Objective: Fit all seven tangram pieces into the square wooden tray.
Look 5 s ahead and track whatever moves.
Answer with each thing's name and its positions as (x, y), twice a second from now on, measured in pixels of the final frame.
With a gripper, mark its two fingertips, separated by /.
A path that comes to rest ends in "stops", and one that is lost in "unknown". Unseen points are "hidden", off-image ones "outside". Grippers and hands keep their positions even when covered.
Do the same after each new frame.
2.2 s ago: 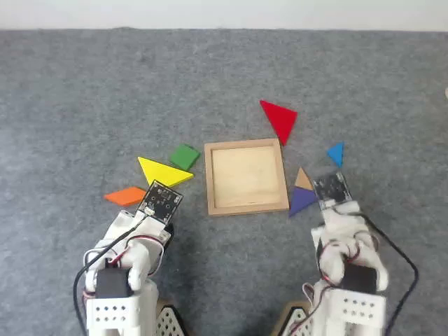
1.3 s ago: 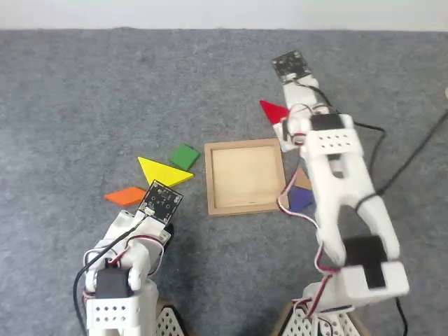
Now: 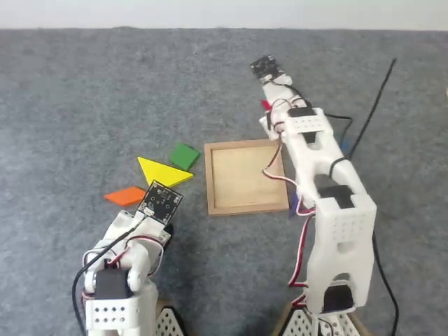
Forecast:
red triangle: (281, 120) (286, 117) (284, 116) (285, 116) (287, 114) (288, 115) (297, 138) (309, 167) (316, 184) stops
purple triangle: (302, 200) (302, 200) (302, 200) (302, 200) (302, 200) (302, 200) (302, 200) (302, 200) (302, 209) stops
right gripper: (273, 123)/(295, 114) (278, 121)/(299, 112) (279, 123)/(299, 113) (285, 133)/(303, 122) (287, 114)/(306, 107) (289, 102)/(308, 97) (299, 124)/(318, 120) (312, 154)/(330, 150) (322, 160)/(341, 156) (318, 158)/(337, 152) (297, 175)/(317, 166)

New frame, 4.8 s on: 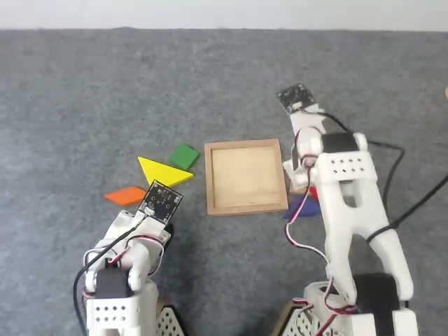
red triangle: (316, 184) hidden (316, 184) (316, 183) (317, 184) (319, 185) (322, 186) (323, 186) (316, 183) (310, 174) (307, 165)
right gripper: (300, 172)/(319, 164) (292, 180)/(313, 169) (311, 184)/(332, 171) (312, 185)/(333, 172) (313, 189)/(331, 173) (315, 189)/(332, 174) (317, 189)/(334, 174) (319, 188)/(335, 174) (319, 188)/(336, 175) (319, 183)/(337, 170) (313, 177)/(332, 163)

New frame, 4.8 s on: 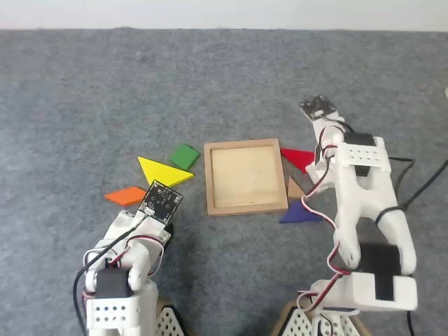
red triangle: (307, 165) (307, 165) (306, 166) (304, 166) (301, 168) (308, 168) (323, 166) (335, 169) (284, 165) (242, 164) (238, 174)
right gripper: (320, 176)/(339, 163) (303, 180)/(321, 164) (300, 178)/(318, 160) (298, 178)/(315, 158) (295, 176)/(312, 157) (301, 173)/(318, 155) (314, 171)/(330, 153) (326, 174)/(343, 157) (274, 169)/(289, 152) (231, 168)/(244, 151) (227, 178)/(240, 162)

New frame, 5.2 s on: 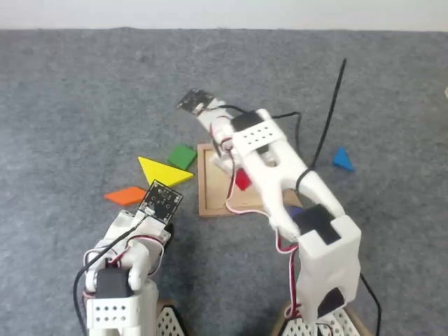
red triangle: (243, 170) (248, 168) (248, 168) (243, 164) (238, 160) stops
left gripper: (162, 224)/(169, 227) (162, 224)/(169, 227) (162, 224)/(169, 227) (162, 224)/(169, 227) (162, 224)/(169, 227) (170, 225)/(176, 229) (179, 228)/(185, 232) (183, 230)/(188, 234) (183, 230)/(188, 234) (173, 227)/(179, 230) (158, 210)/(171, 213)
right gripper: (233, 174)/(246, 158) (241, 172)/(255, 156) (253, 186)/(270, 170) (255, 166)/(273, 152) (258, 147)/(276, 134) (267, 187)/(284, 175) (294, 205)/(312, 194) (320, 204)/(338, 196) (338, 207)/(356, 202) (314, 212)/(332, 205) (306, 214)/(324, 207)

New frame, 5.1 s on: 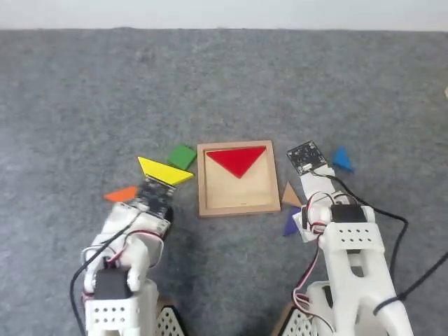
yellow triangle: (162, 174) (162, 174) (162, 174) (162, 174) (161, 172) (164, 164) (168, 156) (171, 148) (159, 167) (151, 178) (151, 178)
green square: (182, 157) (182, 157) (182, 157) (182, 157) (182, 155) (183, 147) (184, 139) (185, 131) (179, 128) (175, 126) (175, 135)
left gripper: (155, 207)/(170, 209) (112, 184)/(137, 181) (120, 158)/(160, 171) (139, 174)/(183, 181) (140, 176)/(183, 181) (147, 159)/(190, 164) (154, 142)/(197, 146) (161, 125)/(204, 129) (133, 133)/(168, 140) (129, 125)/(158, 131) (147, 116)/(175, 122)

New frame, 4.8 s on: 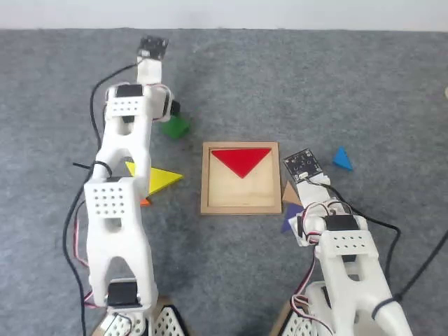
yellow triangle: (151, 178) (151, 178) (151, 178) (150, 176) (149, 175) (149, 174) (149, 174) (147, 174) (149, 182) (155, 197) (158, 203)
green square: (175, 126) (174, 149) stops
orange parallelogram: (127, 199) (127, 199) (127, 199) (127, 199) (127, 199) (127, 199) (127, 199) (127, 199) (126, 203) (124, 209) (123, 212)
left gripper: (150, 105)/(178, 107) (142, 133)/(170, 146) (128, 148)/(155, 169) (132, 153)/(159, 176) (137, 158)/(163, 183) (133, 155)/(159, 179) (134, 165)/(159, 190) (136, 166)/(160, 192) (137, 168)/(159, 191) (140, 179)/(158, 200) (139, 199)/(160, 228)

